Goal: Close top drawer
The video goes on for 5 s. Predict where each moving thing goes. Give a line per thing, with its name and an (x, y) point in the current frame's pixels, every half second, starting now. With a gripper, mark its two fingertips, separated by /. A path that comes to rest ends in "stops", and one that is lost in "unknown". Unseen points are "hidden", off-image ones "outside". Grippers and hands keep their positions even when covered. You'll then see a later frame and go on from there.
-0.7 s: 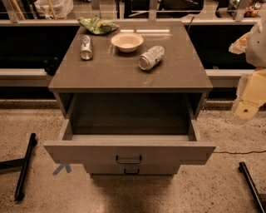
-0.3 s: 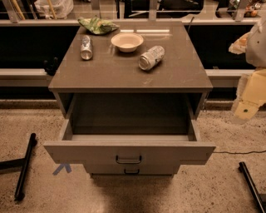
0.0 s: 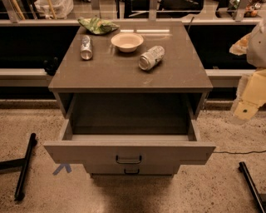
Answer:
gray drawer with black handle: (130, 128) (130, 128) (130, 128) (130, 128) (130, 128) (130, 128) (130, 128) (130, 125) (130, 121) (130, 121) (130, 115)
robot gripper: (237, 122)/(234, 111) (213, 142)/(210, 129) (192, 157)/(190, 146) (178, 165)/(177, 155) (175, 161)/(174, 152) (170, 167)/(169, 160) (168, 177)/(168, 171) (171, 175)/(170, 169) (173, 173)/(172, 167) (175, 167)/(174, 161) (179, 155)/(178, 149)

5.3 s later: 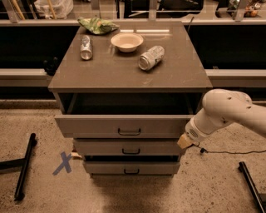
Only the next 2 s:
gray drawer with black handle: (130, 109) (130, 109) (130, 108) (130, 106) (130, 103)
robot gripper: (181, 147)/(180, 141) (180, 142)/(179, 137) (180, 135)/(180, 130) (182, 128)/(181, 122) (183, 120)/(182, 114)

